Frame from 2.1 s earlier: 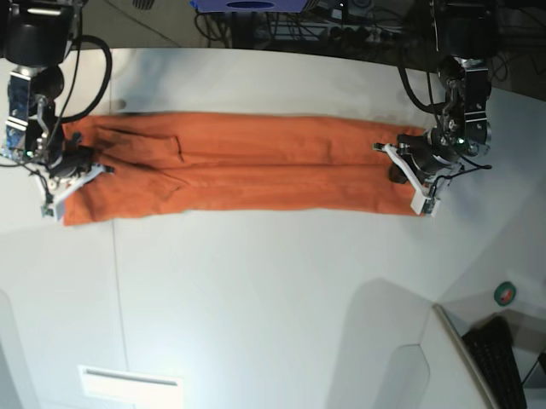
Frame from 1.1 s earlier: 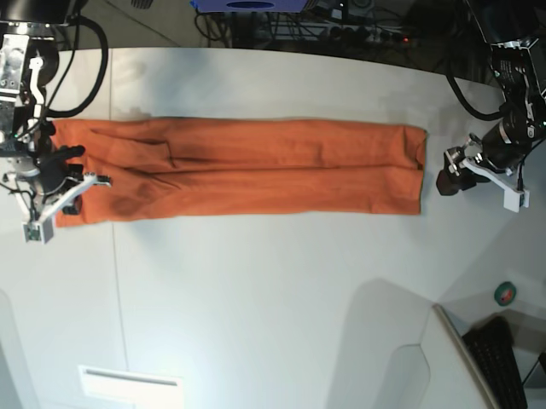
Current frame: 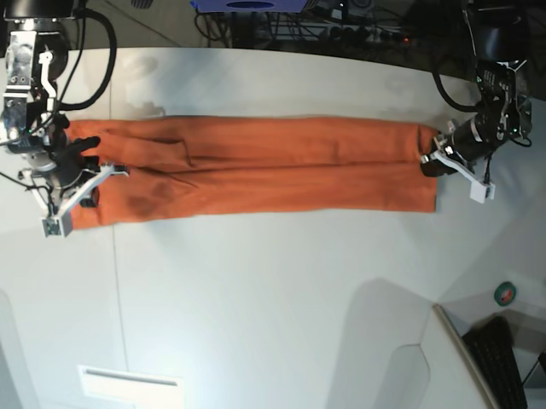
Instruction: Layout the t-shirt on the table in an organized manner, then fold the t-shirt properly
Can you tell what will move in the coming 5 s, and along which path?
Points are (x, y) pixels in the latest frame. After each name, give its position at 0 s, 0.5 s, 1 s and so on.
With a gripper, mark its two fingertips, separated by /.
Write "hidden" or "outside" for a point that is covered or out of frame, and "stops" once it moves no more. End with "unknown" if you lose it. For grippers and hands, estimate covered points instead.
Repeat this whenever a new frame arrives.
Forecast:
orange t-shirt: (241, 166) (255, 168) (243, 168) (230, 168) stops
robot's left gripper: (427, 173)/(425, 174) (414, 181)/(412, 181) (344, 186)/(341, 185) (317, 184)/(314, 183) (310, 184)/(307, 183) (303, 185)/(300, 185) (303, 189)/(300, 188) (287, 181)/(248, 165) (305, 187)/(299, 185) (525, 140)/(525, 140) (527, 125)/(527, 125)
robot's right gripper: (92, 208)/(92, 208) (93, 209)/(92, 209) (92, 209)/(91, 209) (92, 209)/(92, 209) (93, 209)/(93, 209) (93, 209)/(92, 209) (93, 209)/(92, 209) (93, 210)/(92, 210) (97, 209)/(97, 209) (291, 157)/(276, 162) (293, 163)/(265, 167)

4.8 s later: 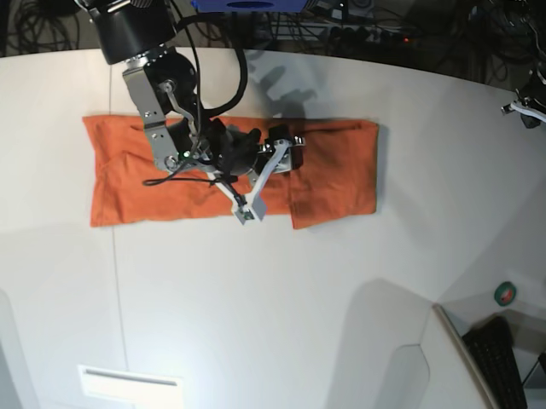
robot's right gripper: (297, 168)/(268, 172) (304, 154)/(276, 159) (298, 157)/(296, 157) (294, 152)/(293, 152) (291, 159)/(289, 160) (279, 154)/(277, 155) (284, 140)/(264, 144) (277, 191)/(257, 193) (300, 170)/(269, 173) (297, 150)/(275, 153) (294, 144)/(293, 144)

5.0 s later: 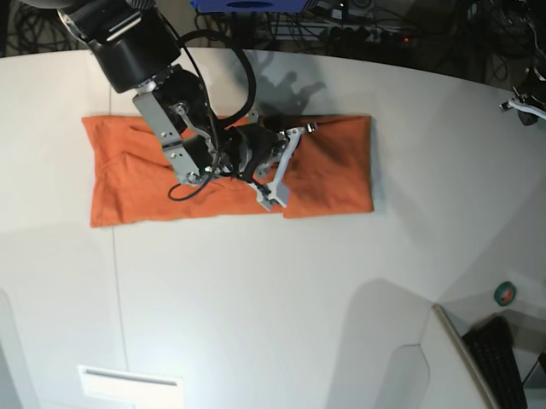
robot's left gripper: (525, 122)/(525, 122) (526, 123)/(526, 123) (526, 122)/(526, 122) (488, 163)/(488, 163) (438, 164)/(438, 164) (410, 180)/(410, 180) (364, 212)/(364, 212) (443, 180)/(443, 180) (379, 183)/(379, 183) (346, 215)/(346, 215) (455, 191)/(455, 191)
robot's right gripper: (295, 144)/(293, 144) (304, 149)/(303, 150) (281, 149)/(280, 149) (291, 165)/(271, 161) (146, 200)/(118, 190) (80, 200)/(58, 185) (106, 187)/(84, 173) (96, 183)/(74, 173) (97, 187)/(74, 177) (105, 179)/(81, 172) (113, 180)/(88, 175)

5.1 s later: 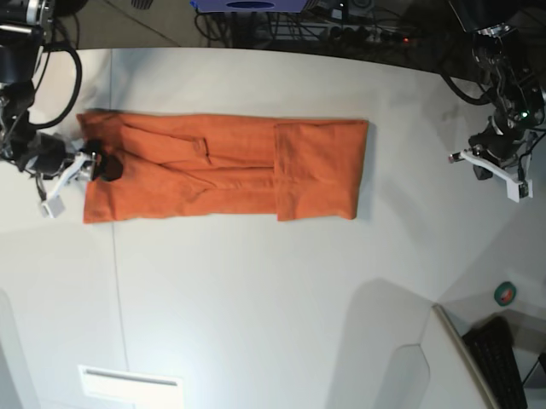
orange t-shirt: (221, 167) (221, 167) (223, 167) (236, 170) (266, 168) (282, 167) (288, 168) stops
robot's left gripper: (477, 176)/(477, 176) (500, 154)/(499, 154) (499, 152)/(499, 152) (391, 165)/(391, 165) (368, 163)/(368, 163) (380, 161)/(380, 161) (382, 161)/(382, 161) (409, 156)/(409, 156) (528, 111)/(528, 111) (539, 113)/(539, 113) (541, 106)/(541, 106)
robot's right gripper: (116, 178)/(91, 175) (122, 171)/(106, 169) (116, 176)/(114, 176) (151, 186)/(148, 186) (229, 175)/(226, 176) (300, 177)/(298, 178) (321, 190)/(318, 191) (323, 189)/(320, 189) (356, 179)/(324, 188) (321, 201)/(321, 201) (270, 180)/(270, 180)

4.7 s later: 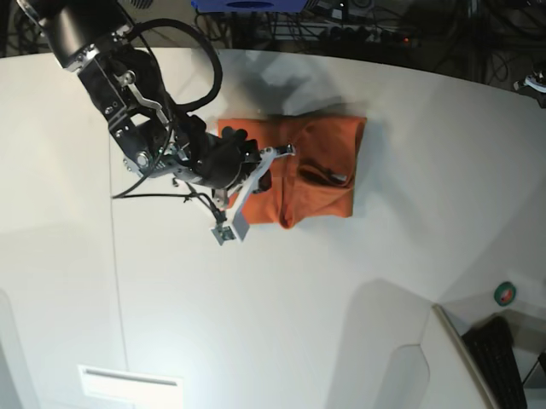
orange t-shirt: (289, 170) (290, 170) (291, 171) (292, 172) (293, 174) (293, 175) (293, 175) (293, 175) (289, 179) (285, 168) (254, 146)
robot's left gripper: (542, 104)/(542, 104) (541, 104)/(541, 104) (541, 104)/(541, 104) (542, 106)/(542, 106) (541, 105)/(541, 105) (512, 125)/(512, 125) (469, 157)/(441, 155) (393, 164)/(350, 159) (365, 167)/(327, 170) (333, 169)/(330, 166) (285, 190)/(285, 185)
robot's right gripper: (267, 190)/(266, 190) (293, 185)/(292, 185) (314, 254)/(313, 255) (309, 199)/(309, 199) (336, 215)/(336, 215) (343, 182)/(343, 182) (326, 200)/(326, 201) (224, 223)/(223, 223) (186, 223)/(185, 223) (149, 225)/(149, 225) (116, 211)/(116, 211)

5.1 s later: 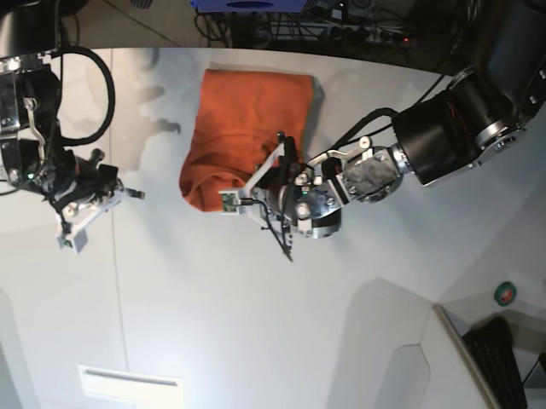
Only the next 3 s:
robot's left gripper: (267, 189)/(266, 184) (257, 187)/(257, 182) (255, 223)/(260, 176) (309, 227)/(309, 227) (361, 123)/(361, 123) (352, 26)/(352, 26) outside
robot's right gripper: (116, 203)/(116, 203) (111, 192)/(111, 192) (111, 195)/(111, 195) (107, 168)/(107, 168) (79, 82)/(79, 82) outside outside

